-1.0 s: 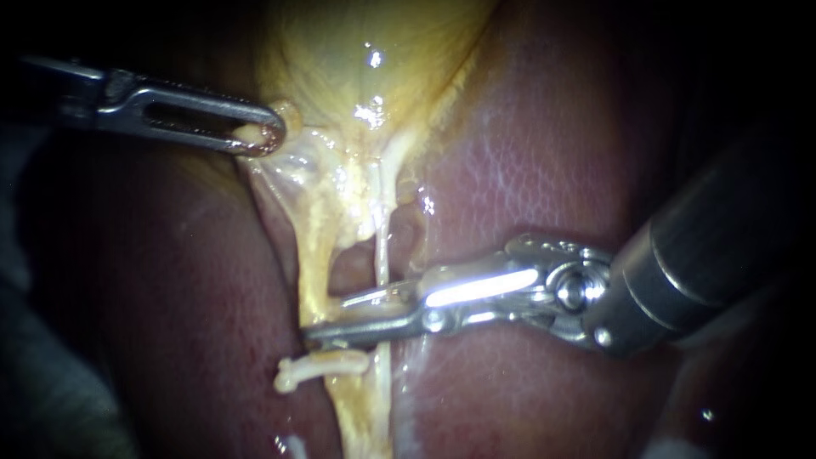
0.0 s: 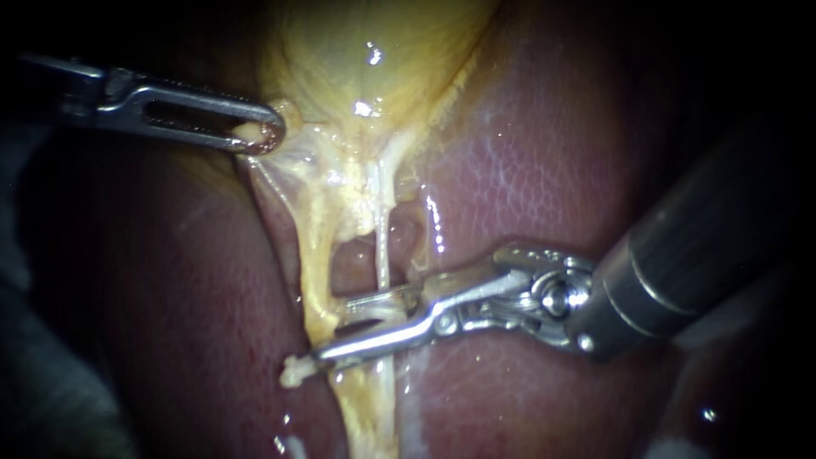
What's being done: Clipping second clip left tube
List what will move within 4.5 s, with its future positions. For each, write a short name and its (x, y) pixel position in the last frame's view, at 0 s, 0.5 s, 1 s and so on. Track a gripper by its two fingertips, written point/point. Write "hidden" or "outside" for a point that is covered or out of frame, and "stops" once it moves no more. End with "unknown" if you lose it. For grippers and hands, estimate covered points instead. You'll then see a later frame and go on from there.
white surgical clip: (357, 323) (364, 318) (365, 311) (363, 306) (357, 309) (334, 320) (320, 328) (324, 343) (316, 349) (311, 349)
right gripper: (311, 358)/(310, 312) (321, 352)/(319, 307) (324, 344)/(322, 299) (323, 338)/(321, 294) (314, 342)/(314, 297) (293, 349)/(291, 306) (279, 360)/(277, 314) (284, 379)/(277, 333) (272, 378)/(269, 344) (260, 366)/(263, 351)

